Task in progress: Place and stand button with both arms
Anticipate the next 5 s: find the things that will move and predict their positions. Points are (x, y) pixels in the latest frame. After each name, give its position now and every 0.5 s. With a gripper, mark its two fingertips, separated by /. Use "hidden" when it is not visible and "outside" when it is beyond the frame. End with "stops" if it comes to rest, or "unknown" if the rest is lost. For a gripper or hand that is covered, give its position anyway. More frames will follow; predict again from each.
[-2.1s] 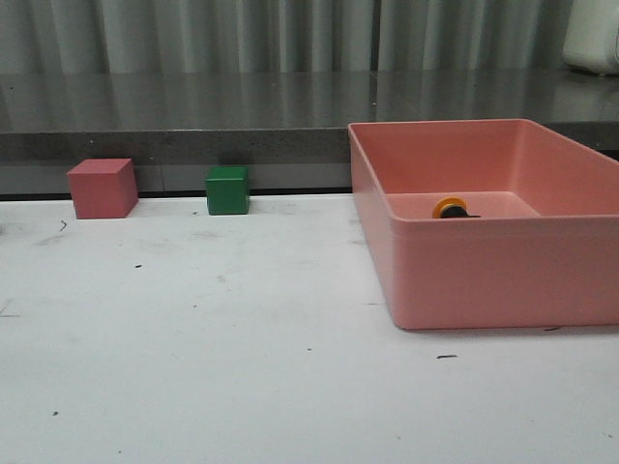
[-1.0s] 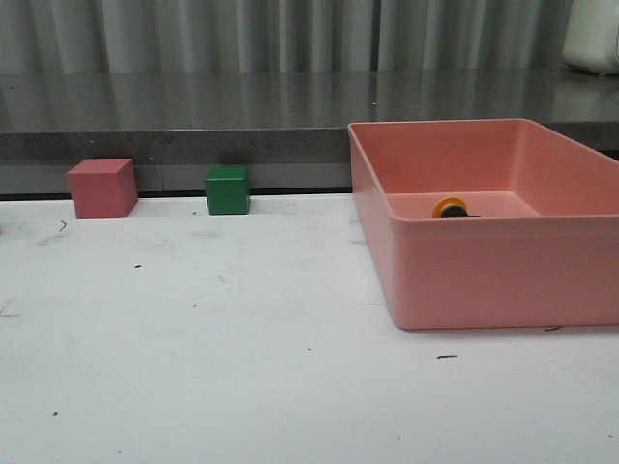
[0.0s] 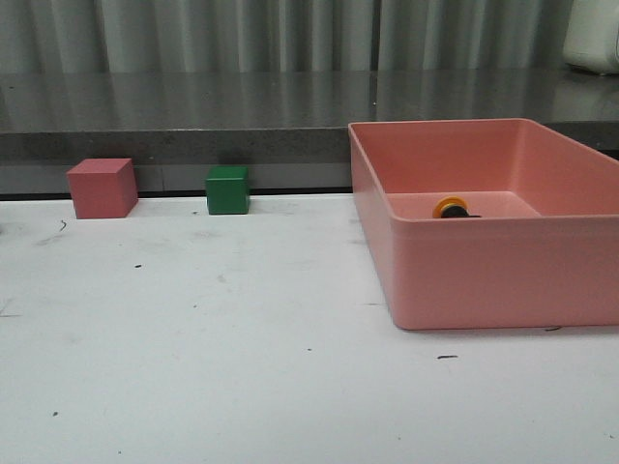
yellow-capped push button: (462, 223) (462, 223) (462, 223) (462, 223) (462, 223) (463, 223) (470, 223) (472, 187) (438, 102) (348, 76) (244, 159)
robot's right gripper: outside outside outside (488, 85)/(560, 93) (440, 178)/(502, 184) (437, 219)/(496, 225) (449, 227)/(482, 231) (454, 191)/(489, 194) (432, 91)/(469, 98) (314, 44)/(355, 62) (149, 135)/(201, 150)

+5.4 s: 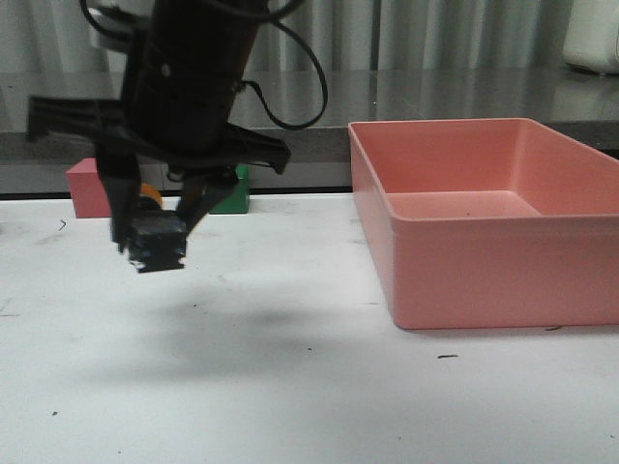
yellow-capped push button: (154, 231) (169, 254) (184, 276) (184, 289) stops
robot's right gripper: (120, 228)/(172, 231) (175, 269)/(217, 275) (168, 278)/(210, 285) (144, 266)/(211, 281) (155, 130)/(194, 140) (240, 51)/(241, 51) (513, 30)/(513, 30) outside outside stops

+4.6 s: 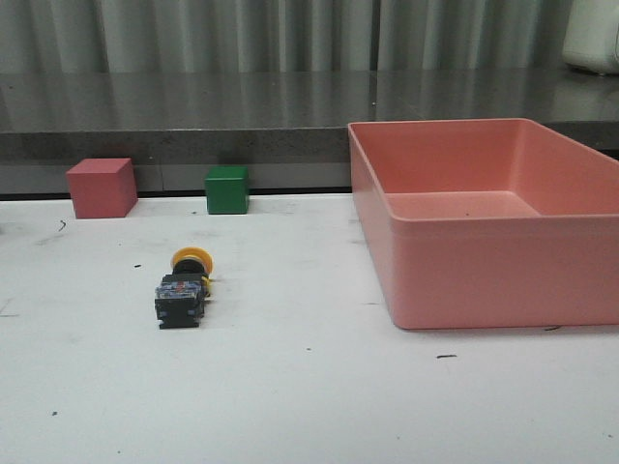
yellow-capped push button: (184, 289) (184, 289) (184, 289) (184, 289) (184, 289) (182, 286) (194, 233) (123, 132) (55, 173) (74, 230) (98, 263)
robot's left gripper: outside outside (102, 152)/(156, 152) (154, 254)/(205, 256) (167, 287)/(227, 288) (184, 285)/(217, 286) (195, 227)/(227, 229) (128, 96)/(163, 97) (42, 113)/(77, 113) (88, 217)/(118, 217) (95, 235)/(124, 235)

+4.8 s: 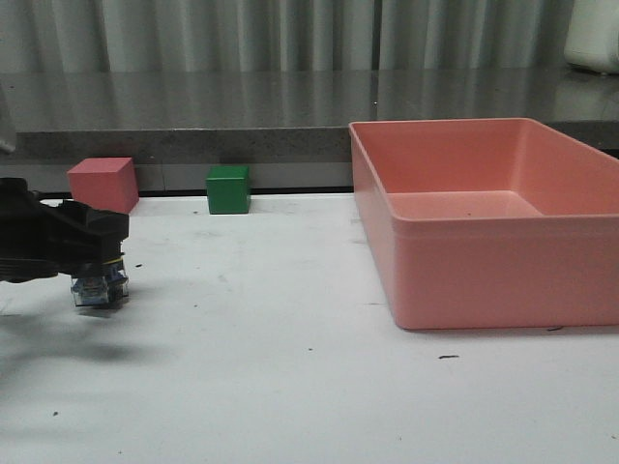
robot's left gripper: (94, 235)/(123, 234) (96, 239)/(133, 239) (94, 197)/(139, 197) outside/(35, 29) outside stops

